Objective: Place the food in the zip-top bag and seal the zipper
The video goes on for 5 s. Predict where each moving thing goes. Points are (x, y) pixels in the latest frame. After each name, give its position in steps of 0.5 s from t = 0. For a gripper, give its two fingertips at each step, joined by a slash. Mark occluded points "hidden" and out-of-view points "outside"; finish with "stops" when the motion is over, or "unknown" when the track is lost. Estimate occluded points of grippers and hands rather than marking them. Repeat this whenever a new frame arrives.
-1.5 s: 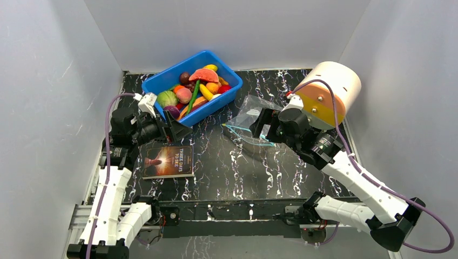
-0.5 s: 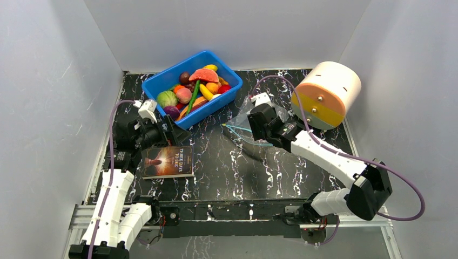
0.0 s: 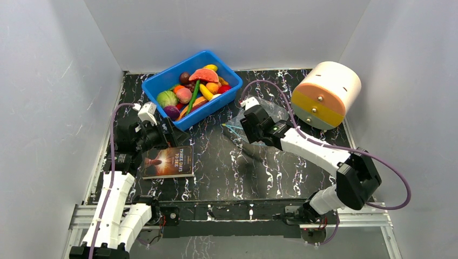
clear zip-top bag: (256, 122) (251, 125) (245, 128) (240, 133) (236, 140) (235, 143) (235, 146) (236, 146) (238, 144) (240, 140) (248, 133)
robot's left gripper: (173, 136)/(188, 135) (168, 141)/(184, 137) (170, 145)/(185, 139) (185, 144)/(195, 137) (201, 141)/(209, 136) (205, 142)/(215, 138) (215, 139)/(215, 139) (219, 137)/(219, 137) (214, 135)/(214, 135) (203, 129)/(219, 129) (191, 106)/(209, 106)
robot's right gripper: (252, 134)/(259, 130) (257, 135)/(257, 135) (250, 131)/(250, 131) (237, 135)/(237, 135) (230, 135)/(230, 135) (231, 136)/(231, 136) (233, 139)/(234, 139) (231, 127)/(237, 128) (250, 127)/(250, 127) (253, 127)/(253, 127) (258, 128)/(258, 128)

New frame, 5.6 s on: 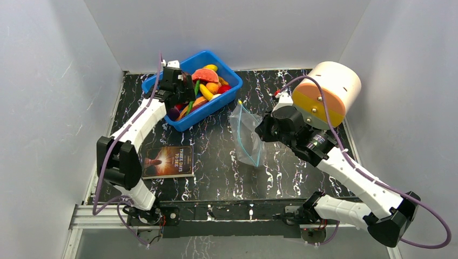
clear zip-top bag: (247, 134) (245, 134) (245, 134) (246, 134) (246, 135) (247, 137) (245, 141) stops
toy peach: hidden (184, 95) (185, 96) (185, 96) (186, 100) (191, 106) (206, 115) (224, 122) (230, 127) (226, 133) (230, 141)
robot's left gripper: (175, 98)/(192, 96) (176, 88)/(193, 87) (177, 93)/(192, 93) (179, 96)/(190, 95) (178, 95)/(190, 92) (186, 108)/(197, 105) (199, 112)/(208, 110) (225, 121)/(231, 120) (225, 128)/(231, 126) (219, 132)/(228, 131) (219, 134)/(230, 132)
robot's right gripper: (256, 129)/(256, 129) (254, 130)/(254, 130) (254, 130)/(254, 130) (254, 130)/(254, 130) (255, 130)/(255, 130) (254, 131)/(254, 131) (245, 133)/(245, 133) (242, 132)/(242, 132) stops

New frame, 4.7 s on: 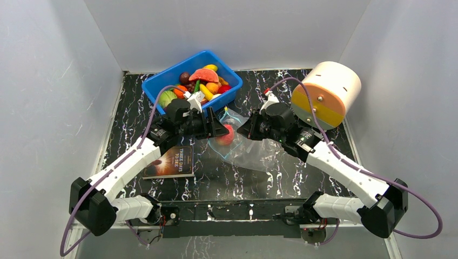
clear zip-top bag: (243, 142) (244, 143) (235, 139) (243, 132) (247, 130) (250, 133) (252, 132) (252, 132) (247, 131) (244, 130) (243, 130)
toy peach: (225, 134) (234, 148) (234, 150) (249, 143) (255, 140) (254, 147) (255, 146) (256, 146) (251, 145) stops
robot's left gripper: (219, 133)/(228, 132) (217, 134)/(231, 132) (211, 135)/(223, 134) (221, 128)/(221, 128) (215, 128)/(225, 127) (199, 111)/(217, 110) (187, 98)/(199, 93) (195, 96)/(201, 89) (201, 86)/(205, 79) (205, 81)/(207, 74) (206, 76)/(206, 75)
robot's right gripper: (238, 130)/(238, 130) (240, 132)/(240, 132) (241, 132)/(241, 132) (243, 123)/(243, 123) (248, 123)/(248, 123) (258, 124)/(258, 124) (262, 125)/(262, 125) (262, 124)/(262, 124) (255, 123)/(255, 123) stops

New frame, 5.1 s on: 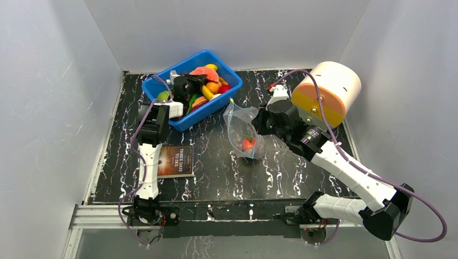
clear zip-top bag: (243, 130) (243, 130) (247, 132) (251, 133) (252, 134) (251, 134) (248, 135) (243, 137) (239, 136) stops
toy peach: (248, 144) (248, 145) (253, 148) (257, 151) (258, 153) (258, 153) (258, 152) (256, 153) (252, 151) (248, 155) (248, 156)
watermelon slice: (204, 74) (202, 77) (206, 90) (211, 102) (223, 114) (232, 119) (233, 124) (231, 127) (231, 131) (237, 142) (241, 142)
robot's left gripper: (206, 76)/(206, 75) (204, 79)/(204, 79) (201, 76)/(202, 76) (199, 86)/(199, 86) (217, 112)/(218, 112) (229, 124)/(229, 124) (235, 122)/(235, 122) (231, 128)/(231, 128) (231, 130)/(231, 130) (228, 132)/(235, 133) (223, 127)/(233, 128)
robot's right gripper: (253, 121)/(253, 121) (253, 121)/(253, 121) (257, 123)/(257, 123) (260, 125)/(260, 125) (256, 125)/(256, 125) (254, 125)/(254, 125) (250, 123)/(250, 123) (245, 122)/(245, 122) stops

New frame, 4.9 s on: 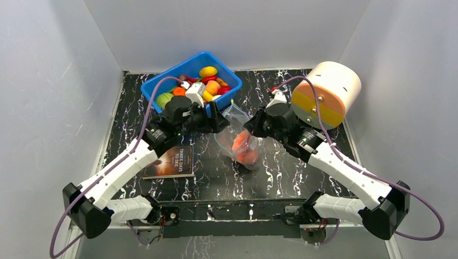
purple onion: hidden (170, 114) (170, 114) (170, 114) (171, 114) (172, 114) (173, 113) (175, 108) (177, 109) stops
robot's left gripper: (216, 121)/(229, 122) (192, 102)/(205, 102) (169, 97)/(184, 96) (169, 105)/(183, 106) (164, 109)/(180, 111) (165, 111)/(178, 113) (167, 110)/(178, 112) (170, 101)/(179, 101) (176, 97)/(182, 96) (172, 104)/(189, 104) (173, 110)/(189, 112)

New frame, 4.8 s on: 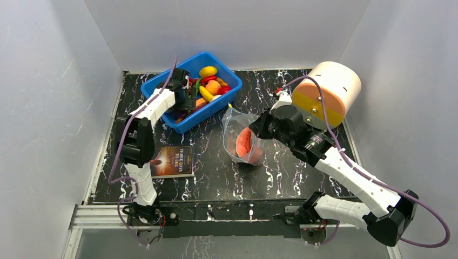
purple onion: (180, 111) (180, 111) (182, 111) (197, 114) (213, 117) (229, 123) (228, 128) (230, 142) (234, 150) (239, 150) (245, 152)
robot's left gripper: (173, 108)/(190, 109) (175, 110)/(188, 111) (174, 106)/(187, 107) (180, 106)/(192, 105) (198, 116)/(208, 114) (217, 117)/(223, 115) (228, 126)/(234, 125) (222, 130)/(230, 129) (220, 130)/(231, 129) (212, 113)/(225, 113) (186, 100)/(200, 99)
robot's right gripper: (250, 125)/(250, 125) (250, 125)/(250, 125) (250, 126)/(250, 126) (250, 127)/(250, 127) (245, 129)/(245, 129) (241, 129)/(241, 129) (239, 127)/(239, 127) (239, 127)/(239, 127) (239, 126)/(239, 126) (244, 125)/(244, 125) (252, 124)/(252, 124)

